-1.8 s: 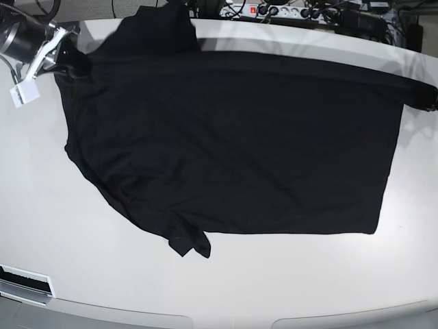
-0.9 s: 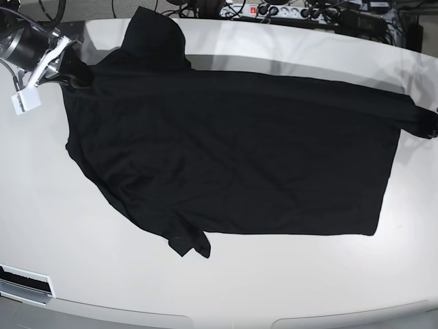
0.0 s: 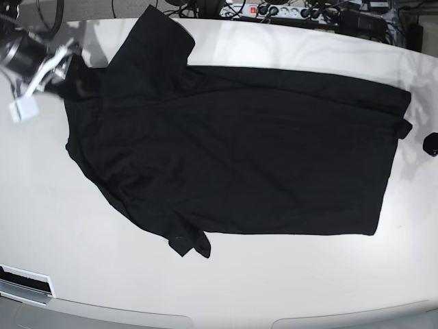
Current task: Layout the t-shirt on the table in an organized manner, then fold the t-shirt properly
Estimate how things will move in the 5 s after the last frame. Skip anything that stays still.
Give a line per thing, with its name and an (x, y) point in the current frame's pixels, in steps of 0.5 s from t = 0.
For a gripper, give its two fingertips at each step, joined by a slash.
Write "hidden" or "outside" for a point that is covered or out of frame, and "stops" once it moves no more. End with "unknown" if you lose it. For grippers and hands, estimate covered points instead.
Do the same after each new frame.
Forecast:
black t-shirt: (225, 141) (225, 141) (225, 141) (226, 143) (227, 145) (228, 146) (228, 146) (228, 146) (228, 146) (228, 141) (229, 132)
robot's left gripper: outside/(433, 148) outside/(425, 143) outside/(426, 143) outside/(426, 143) outside/(426, 143) outside/(426, 143) outside/(426, 143) (417, 155)/(417, 155) (378, 138)/(378, 138) (361, 104)/(361, 104) (362, 102)/(362, 101)
robot's right gripper: (101, 92)/(82, 101) (133, 49)/(114, 53) (144, 61)/(127, 64) (149, 81)/(148, 82) (131, 151)/(130, 151) (127, 152)/(126, 153) (110, 171)/(90, 177) (112, 116)/(111, 116) (101, 115)/(100, 116) (105, 115)/(104, 116) (108, 102)/(107, 102)

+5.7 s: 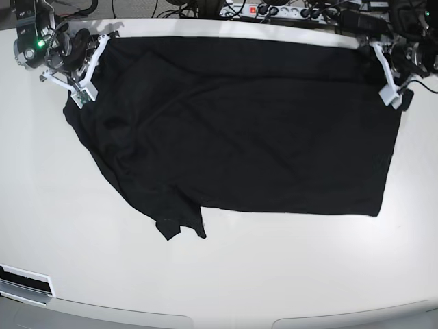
black t-shirt: (231, 120) (231, 119) (231, 118) (231, 111) (230, 107) (229, 103) stops
robot's left gripper: (368, 57)/(368, 57) (378, 78)/(378, 77) (374, 67)/(374, 67) (375, 54)/(375, 54) (376, 47)/(375, 47) (375, 44)/(375, 44) (385, 66)/(385, 66) (407, 111)/(406, 111) (426, 149)/(420, 152) (405, 164)/(391, 172) (374, 182)/(359, 189)
robot's right gripper: (106, 59)/(105, 59) (106, 58)/(106, 59) (108, 54)/(107, 54) (108, 41)/(107, 41) (106, 32)/(105, 32) (101, 33)/(100, 33) (91, 59)/(91, 59) (94, 61)/(86, 66) (99, 90)/(90, 96) (111, 87)/(101, 93) (111, 87)/(102, 93)

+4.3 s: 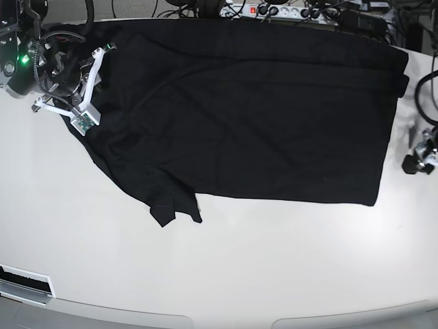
black t-shirt: (226, 104) (226, 104) (226, 104) (225, 104) (224, 104) (224, 104) (224, 109) (222, 122) (222, 125) (220, 125) (220, 119)
robot's left gripper: (420, 154)/(408, 164) (386, 178)/(372, 186) (369, 183)/(360, 188) (369, 180)/(368, 181) (369, 180)/(368, 181) (368, 180)/(368, 181) (367, 190)/(366, 190) (367, 208)/(366, 209) (371, 201)/(370, 202) (369, 201)/(368, 202) (368, 192)/(367, 193)
robot's right gripper: (105, 88)/(96, 94) (111, 87)/(102, 93) (108, 102)/(99, 108) (95, 179)/(70, 183) (117, 166)/(98, 167) (119, 173)/(99, 175) (116, 182)/(115, 182) (106, 201)/(105, 202) (95, 194)/(94, 195) (81, 200)/(81, 200) (89, 169)/(88, 169)

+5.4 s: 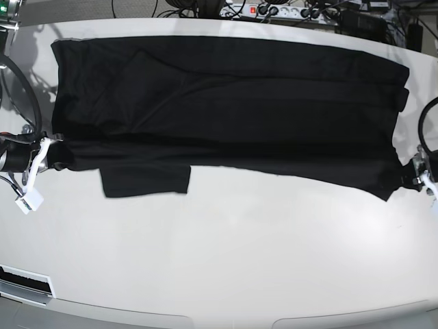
black t-shirt: (222, 106) (218, 98) (216, 92) (217, 90) (217, 89) (216, 88) (216, 88) (220, 86) (224, 84) stops
robot's left gripper: (389, 179)/(388, 180) (376, 156)/(376, 156) (386, 137)/(385, 137) (387, 121)/(386, 122) (393, 125)/(383, 129) (394, 129)/(384, 133) (394, 130)/(384, 135) (394, 132)/(384, 136) (394, 131)/(384, 136) (396, 134)/(387, 139) (403, 139)/(395, 144)
robot's right gripper: (74, 163)/(73, 163) (77, 137)/(76, 137) (70, 135)/(69, 135) (70, 131)/(68, 132) (79, 171)/(58, 178) (123, 168)/(105, 165) (140, 164)/(139, 164) (152, 114)/(151, 115) (159, 37)/(158, 38) (134, 69)/(132, 70) (122, 88)/(96, 102)

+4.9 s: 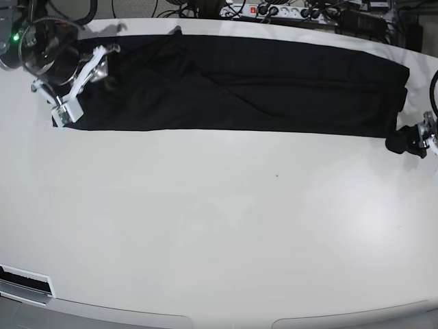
black t-shirt: (224, 84) (224, 84) (224, 84) (223, 85) (221, 89) (223, 88) (228, 89) (234, 89) (239, 90) (216, 89) (204, 89)
robot's left gripper: (401, 138)/(392, 143) (417, 148)/(409, 155) (418, 102)/(410, 109) (406, 104)/(398, 110) (391, 103)/(381, 108) (415, 108)/(404, 111) (389, 107)/(378, 110) (389, 109)/(388, 109) (390, 122)/(389, 122) (329, 111)/(328, 110) (290, 110)/(289, 109)
robot's right gripper: (125, 84)/(100, 97) (126, 104)/(125, 105) (123, 84)/(122, 84) (123, 86)/(122, 86) (122, 86)/(122, 86) (122, 86)/(122, 86) (122, 86)/(122, 86) (127, 86)/(127, 87) (130, 89)/(130, 89) stops

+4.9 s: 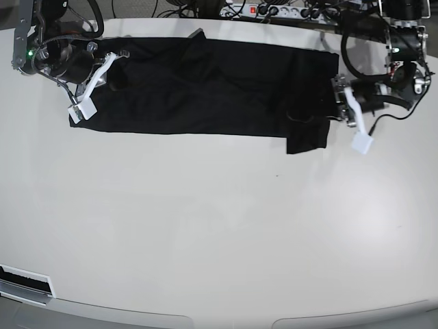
robot's left gripper: (299, 114)/(298, 113) (281, 113)/(273, 108) (281, 124)/(275, 115) (369, 151)/(369, 151) (263, 80)/(263, 80) (260, 97)/(260, 97) (304, 104)/(304, 104) (308, 99)/(308, 99) (314, 106)/(314, 106) (312, 109)/(311, 109) (311, 109)/(311, 109)
robot's right gripper: (130, 89)/(130, 89) (130, 89)/(130, 89) (130, 89)/(130, 89) (131, 89)/(131, 89) (134, 91)/(133, 91) (133, 102)/(132, 103) (121, 132)/(120, 132) (86, 103)/(65, 104) (80, 98)/(63, 93) (106, 82)/(95, 78) (123, 83)/(112, 80)

